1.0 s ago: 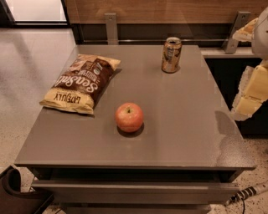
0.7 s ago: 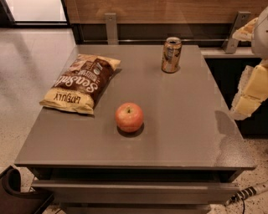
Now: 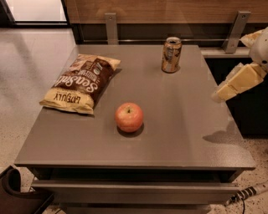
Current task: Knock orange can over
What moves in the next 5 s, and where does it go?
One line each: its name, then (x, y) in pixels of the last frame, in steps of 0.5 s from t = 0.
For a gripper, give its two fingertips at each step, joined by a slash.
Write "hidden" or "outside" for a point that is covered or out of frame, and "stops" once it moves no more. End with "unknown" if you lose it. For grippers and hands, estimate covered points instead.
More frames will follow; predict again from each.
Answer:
gripper: (214, 98)/(241, 39) (196, 86)/(232, 41) (183, 72)/(226, 36) (177, 69)/(220, 36) (174, 66)/(217, 36) (170, 64)/(210, 38) (167, 63)/(202, 40) (165, 62)/(198, 42) (162, 63)/(193, 43) (164, 58)/(180, 47) (164, 56)/(174, 48)

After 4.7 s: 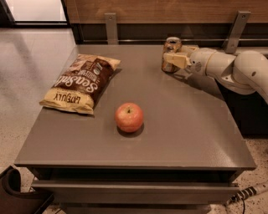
orange can: (171, 55) (171, 55) (171, 53) (172, 50) (173, 47) (174, 46) (175, 48) (177, 51) (176, 55) (174, 60) (170, 65)
gripper: (164, 57)/(175, 48) (164, 56)/(173, 48) (164, 54)/(173, 46) (165, 52)/(174, 44) (166, 50)/(173, 42) (166, 49)/(172, 41) (168, 52)/(173, 43) (169, 56)/(174, 47) (169, 60)/(173, 51) (168, 65)/(172, 55) (164, 70)/(168, 60)

